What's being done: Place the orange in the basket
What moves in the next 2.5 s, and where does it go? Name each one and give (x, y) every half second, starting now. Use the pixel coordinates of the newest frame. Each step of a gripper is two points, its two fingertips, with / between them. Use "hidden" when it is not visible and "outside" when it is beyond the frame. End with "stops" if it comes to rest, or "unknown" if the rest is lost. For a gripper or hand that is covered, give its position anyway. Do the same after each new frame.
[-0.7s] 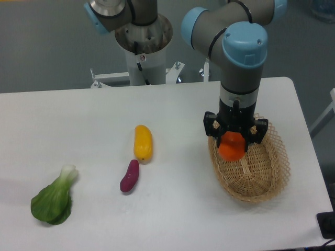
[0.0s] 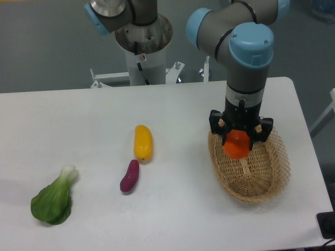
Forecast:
orange: (237, 144) (248, 138) (253, 145) (251, 150) (249, 152) (249, 152)
gripper: (246, 147)/(225, 144) (258, 139)/(239, 135) (262, 144)/(244, 140) (262, 156)/(245, 151) (259, 154)/(239, 149) (267, 153)/(238, 147)

